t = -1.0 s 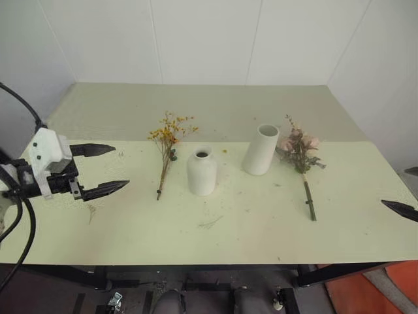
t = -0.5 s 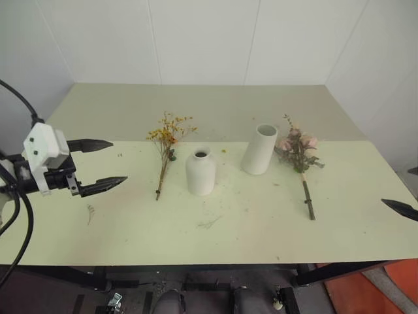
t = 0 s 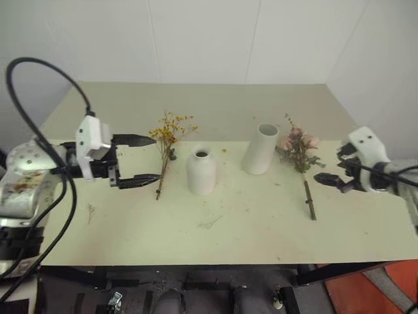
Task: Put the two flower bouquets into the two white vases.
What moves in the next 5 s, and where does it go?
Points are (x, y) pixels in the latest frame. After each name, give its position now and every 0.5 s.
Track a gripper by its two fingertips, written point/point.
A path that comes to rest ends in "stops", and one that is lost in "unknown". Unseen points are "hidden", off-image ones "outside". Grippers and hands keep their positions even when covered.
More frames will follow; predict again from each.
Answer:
pink rose bouquet: (300, 157) (300, 157) (305, 143) (317, 99) (322, 39) (309, 42) (296, 63) (279, 77) (253, 90) (259, 90) (261, 90)
left gripper: (157, 141)/(161, 176) (172, 147)/(176, 181) (167, 150)/(173, 182) (162, 146)/(171, 178) (160, 139)/(172, 171) (161, 138)/(173, 171) (161, 138)/(173, 171) (160, 138)/(172, 170) (159, 138)/(172, 169) (146, 141)/(165, 165) (156, 156)/(173, 173)
right gripper: (337, 154)/(313, 177) (307, 154)/(293, 181) (307, 151)/(301, 158) (313, 111)/(308, 114) (310, 63)/(304, 62) (292, 72)/(286, 71) (286, 93)/(269, 92) (287, 107)/(263, 112) (287, 118)/(262, 133) (297, 146)/(279, 170) (305, 155)/(292, 186)

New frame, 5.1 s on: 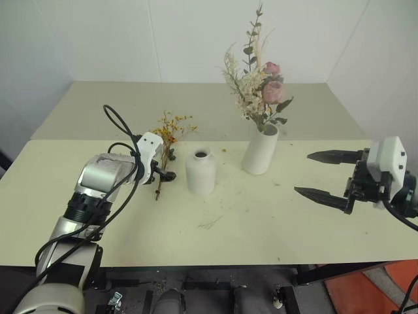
yellow flower bouquet: (168, 145) (171, 144) (157, 111) (132, 43) (151, 44) (189, 52) (203, 71) (204, 92) (196, 135) stops
left gripper: (159, 159)/(175, 176) (165, 169)/(171, 173) (156, 141)/(159, 144) (154, 85)/(159, 87) (173, 82)/(178, 84) (204, 97)/(208, 99) (212, 116)/(215, 119) (210, 130)/(216, 136) (193, 140)/(203, 157) (154, 150)/(167, 171) (131, 154)/(146, 177)
right gripper: (307, 156)/(294, 188) (313, 158)/(299, 190) (324, 160)/(308, 192) (328, 169)/(314, 202) (328, 174)/(312, 207) (327, 173)/(311, 205) (329, 173)/(312, 206) (330, 174)/(313, 206) (330, 172)/(312, 204) (332, 172)/(314, 203) (335, 172)/(319, 203)

